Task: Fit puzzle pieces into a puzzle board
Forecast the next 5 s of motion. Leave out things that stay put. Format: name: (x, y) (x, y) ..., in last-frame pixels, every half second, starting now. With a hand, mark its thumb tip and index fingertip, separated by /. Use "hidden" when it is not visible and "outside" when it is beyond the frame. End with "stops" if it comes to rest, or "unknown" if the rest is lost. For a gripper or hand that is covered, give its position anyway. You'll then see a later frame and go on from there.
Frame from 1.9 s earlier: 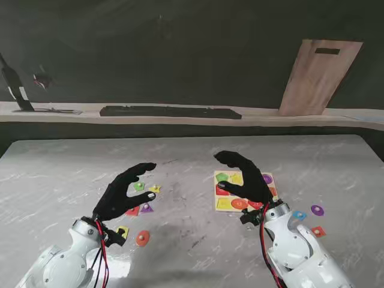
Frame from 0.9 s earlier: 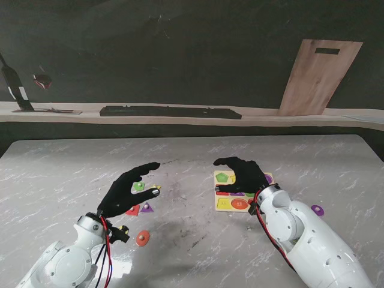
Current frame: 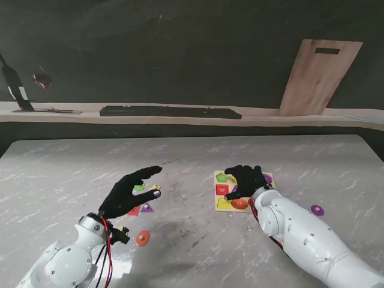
wooden shape puzzle board: (245, 191) (245, 191) (243, 197) (232, 204) (223, 211) (219, 222) (218, 224) (218, 224) (218, 224) (218, 226) (216, 228)
left hand: (160, 193)/(161, 168) (160, 191)/(163, 171) (159, 191)/(163, 171) (166, 191)/(171, 174) (172, 194)/(177, 178) (179, 204)/(179, 188) (184, 215)/(184, 199) (190, 226)/(189, 211) (193, 232)/(191, 218) (188, 227)/(190, 217) (181, 222)/(187, 216)
right hand: (224, 197)/(225, 172) (220, 200)/(220, 180) (210, 211)/(209, 192) (199, 217)/(198, 200) (191, 221)/(189, 205) (191, 220)/(188, 199) (211, 220)/(204, 199) (235, 220)/(225, 202) (250, 222)/(239, 208) (245, 225)/(241, 217) (238, 232)/(235, 225)

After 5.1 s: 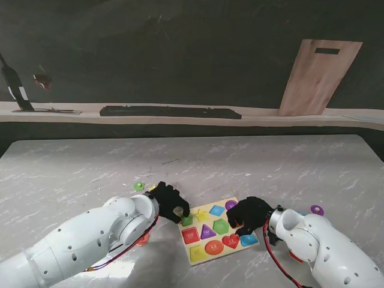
wooden shape puzzle board: (215, 229) (212, 230) (209, 230) (195, 225) (191, 224) stops
left hand: (180, 221)/(187, 215) (171, 220)/(184, 215) (170, 218)/(183, 214) (162, 215)/(165, 197) (165, 213)/(166, 192) (171, 210)/(170, 190) (177, 200)/(172, 181) (173, 191)/(170, 173) (172, 193)/(170, 174) (174, 193)/(172, 174) (174, 188)/(174, 172)
right hand: (236, 233)/(233, 226) (229, 232)/(226, 225) (218, 230)/(216, 224) (206, 227)/(205, 220) (204, 223)/(202, 214) (203, 219)/(201, 207) (201, 203)/(198, 186) (209, 201)/(207, 180) (237, 213)/(233, 193) (270, 226)/(269, 212) (298, 239)/(302, 231)

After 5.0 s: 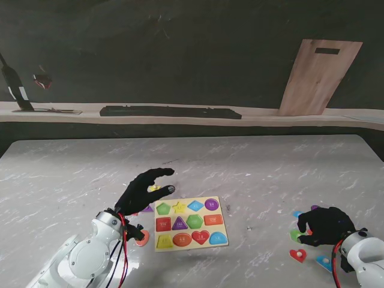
blue semicircle piece: (325, 263) (325, 263) (325, 263) (325, 263) (324, 262) (322, 258) (311, 250) (262, 226) (230, 232) (219, 234) (218, 236)
right hand: (298, 239)/(302, 231) (315, 251)/(321, 244) (322, 259)/(327, 252) (323, 263)/(327, 255) (321, 262)/(325, 255) (319, 258)/(322, 251) (309, 251)/(311, 244) (259, 227)/(262, 221) (228, 232)/(230, 226) (217, 234)/(219, 228) (215, 235)/(218, 230)

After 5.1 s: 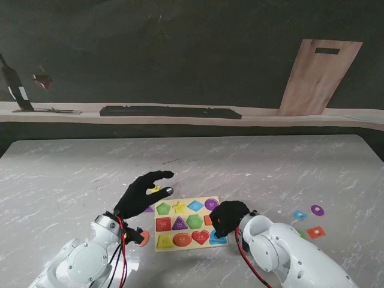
right hand: (215, 235)/(218, 230) (216, 236)/(218, 231) (216, 238)/(218, 232) (215, 239)/(217, 232) (216, 238)/(219, 230) (224, 237)/(227, 227) (252, 233)/(252, 220) (285, 240)/(276, 227) (299, 253)/(290, 242) (301, 255)/(294, 245) (302, 257)/(298, 248)

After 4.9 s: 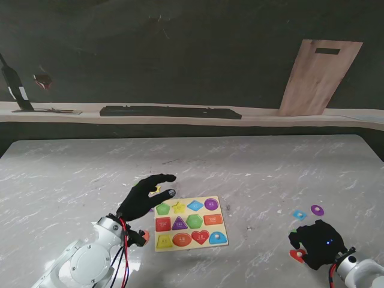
red heart piece: (298, 256) (298, 256) (296, 256) (265, 239) (225, 230) (205, 230) (201, 234) (200, 236) stops
right hand: (302, 257)/(298, 248) (301, 258)/(297, 251) (298, 257)/(296, 251) (267, 240)/(265, 235) (226, 231)/(224, 226) (207, 230)/(205, 225) (202, 233)/(200, 228) (202, 235)/(199, 231) stops

